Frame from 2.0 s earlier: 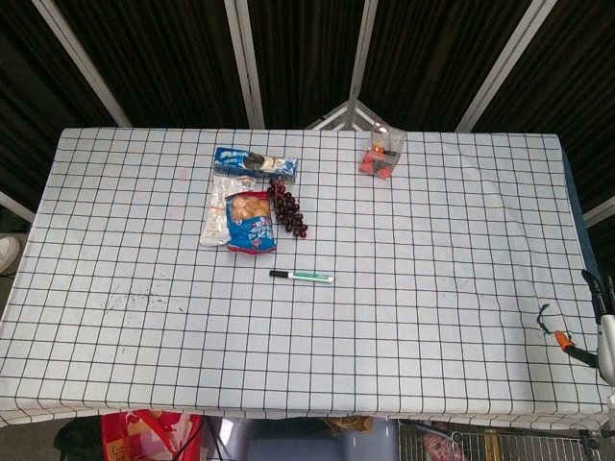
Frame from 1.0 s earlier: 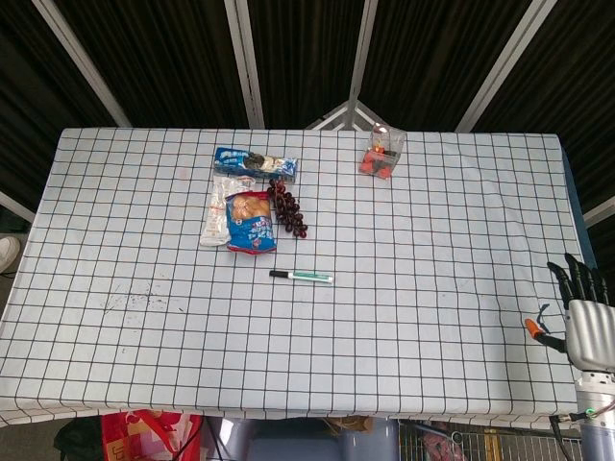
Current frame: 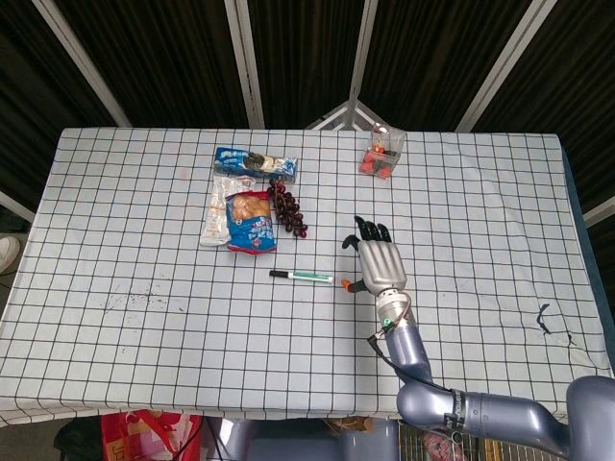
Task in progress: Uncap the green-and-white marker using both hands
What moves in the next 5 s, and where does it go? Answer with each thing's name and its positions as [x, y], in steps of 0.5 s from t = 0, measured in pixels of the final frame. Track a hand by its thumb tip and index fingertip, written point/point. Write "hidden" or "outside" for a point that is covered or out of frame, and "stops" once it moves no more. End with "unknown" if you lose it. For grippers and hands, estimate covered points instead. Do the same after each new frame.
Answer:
black marker cap: [279, 274] [279, 274] [279, 274] [279, 274] [279, 274] [279, 273] [280, 270] [282, 270] [280, 276] [284, 278] [280, 286]
right robot hand: [343, 280]/[344, 246] [330, 285]/[331, 257] [320, 289]/[321, 262] [322, 288]/[324, 268] [319, 286]/[322, 269] [318, 282]/[321, 270] [317, 282]/[320, 273] [319, 283]/[322, 274] [320, 286]/[322, 277] [329, 288]/[332, 279] [330, 292]/[332, 280]

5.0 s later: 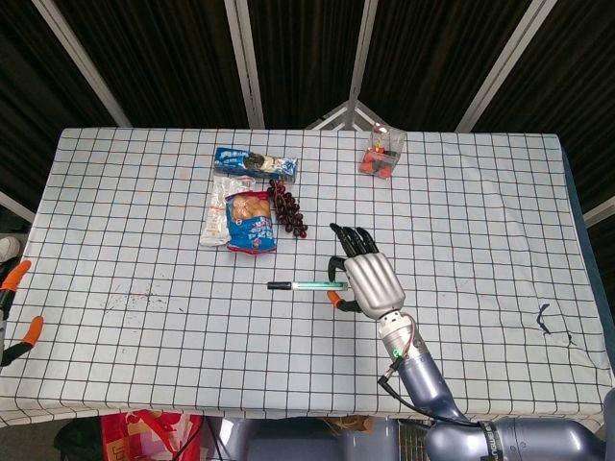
green-and-white marker: [313, 286] [260, 290] [243, 288] [240, 286] [238, 288] [241, 287] [242, 287] [242, 287] [243, 287] [248, 285] [273, 283]
black marker cap: [280, 286] [224, 292] [206, 290] [204, 287] [203, 290] [205, 288] [206, 288] [207, 289] [207, 288] [203, 288] [179, 293]
left robot hand: [39, 319]/[28, 263] [113, 307]/[115, 264] [156, 302]/[163, 268] [176, 300]/[183, 272] [185, 295]/[191, 275] [194, 297]/[201, 277] [199, 296]/[203, 281] [200, 295]/[203, 283] [200, 294]/[203, 283] [196, 293]/[199, 282] [172, 297]/[174, 287]
right robot hand: [330, 292]/[332, 280] [278, 295]/[279, 284] [261, 293]/[262, 281] [258, 291]/[260, 280] [258, 294]/[258, 281] [259, 292]/[261, 281] [260, 293]/[261, 281] [260, 293]/[261, 281] [261, 293]/[262, 281] [266, 291]/[268, 279] [289, 289]/[291, 278]

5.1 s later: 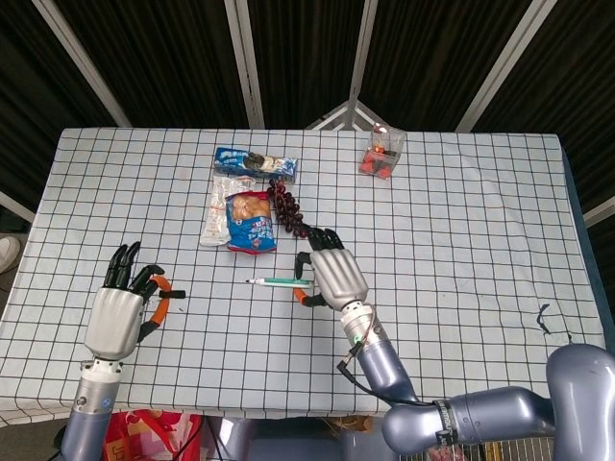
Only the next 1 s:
green-and-white marker: [281, 282] [320, 282] [329, 289]
black marker cap: [172, 295] [157, 300] [184, 286]
left robot hand: [165, 299]/[167, 289] [150, 304]/[152, 295] [155, 303]/[151, 254]
right robot hand: [296, 289]/[298, 278] [333, 290]/[336, 279] [346, 294]/[344, 252]

